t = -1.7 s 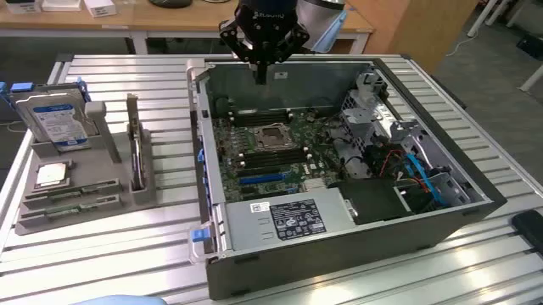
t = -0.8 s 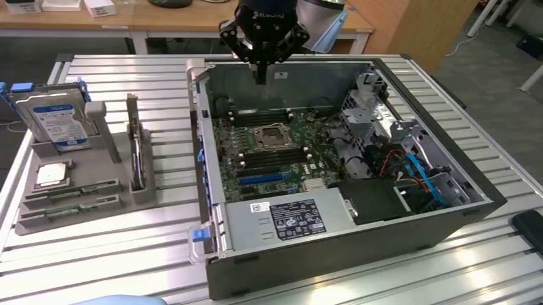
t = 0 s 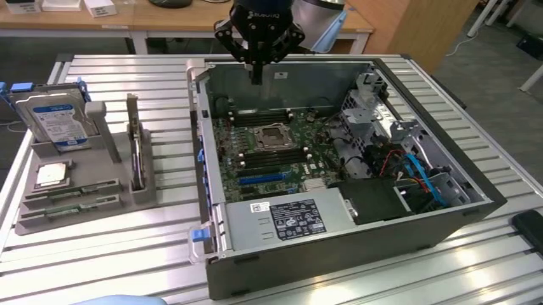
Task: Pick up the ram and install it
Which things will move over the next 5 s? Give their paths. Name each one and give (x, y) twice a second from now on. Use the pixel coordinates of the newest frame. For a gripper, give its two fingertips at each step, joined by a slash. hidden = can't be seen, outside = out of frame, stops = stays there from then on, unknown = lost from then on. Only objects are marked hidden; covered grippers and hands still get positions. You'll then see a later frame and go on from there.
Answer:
gripper: (257, 81)/(257, 81) (251, 82)/(251, 82) (241, 82)/(241, 82) (230, 82)/(230, 82) (217, 83)/(217, 83) (204, 83)/(204, 83) (183, 84)/(183, 84) (168, 85)/(168, 85) (152, 85)/(152, 85) (136, 86)/(136, 86) (120, 87)/(120, 87)

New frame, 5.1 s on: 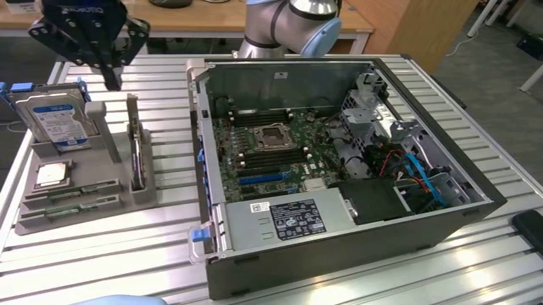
gripper: (116, 87)/(116, 87) (101, 87)/(100, 87) (85, 88)/(85, 88) (71, 89)/(70, 89) (56, 89)/(56, 89) (42, 90)/(42, 90) (31, 90)/(31, 90) (31, 90)/(30, 90) (30, 90)/(30, 90) (31, 91)/(31, 91) (34, 96)/(34, 96)

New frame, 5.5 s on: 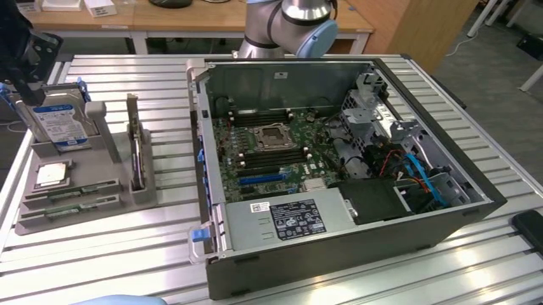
gripper: (37, 102)/(37, 102) (40, 107)/(40, 107) (43, 112)/(43, 112) (46, 116)/(46, 116) (49, 121)/(49, 121) (51, 125)/(51, 125) (54, 130)/(54, 130) stops

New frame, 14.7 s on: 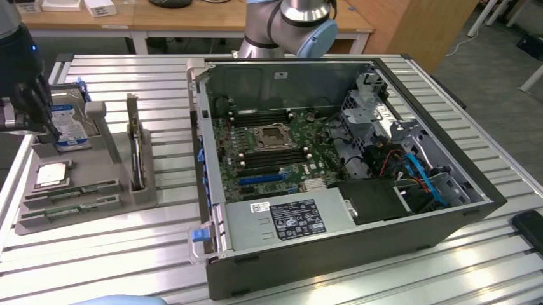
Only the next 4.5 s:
gripper: (50, 140)/(50, 140) (50, 140)/(50, 140) (50, 140)/(50, 141) (50, 140)/(50, 141) (50, 140)/(50, 141) (50, 136)/(49, 145) (50, 138)/(49, 147) (50, 142)/(48, 152) (50, 147)/(48, 157) (51, 152)/(50, 162)

